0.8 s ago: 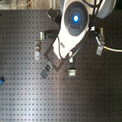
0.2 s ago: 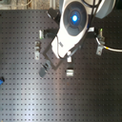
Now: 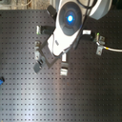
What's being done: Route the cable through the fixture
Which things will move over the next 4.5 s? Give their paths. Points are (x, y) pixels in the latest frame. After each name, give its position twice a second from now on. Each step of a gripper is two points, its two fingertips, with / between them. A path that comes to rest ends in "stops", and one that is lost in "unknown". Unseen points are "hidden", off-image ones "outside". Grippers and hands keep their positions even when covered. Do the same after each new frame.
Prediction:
white cable with colored tape marks: (97, 40) (96, 38) (95, 35) (94, 34) (94, 34) (94, 35) (94, 36) (93, 38) (93, 38) (93, 39)
robot's right gripper: (67, 40)/(68, 39) (66, 38)/(67, 37) (66, 34)/(67, 33) (65, 33)/(66, 32) (65, 33)/(66, 32) (65, 32)/(66, 32) (65, 32)/(66, 32) (64, 31)/(65, 32) (65, 30)/(66, 31) (67, 29)/(67, 30)

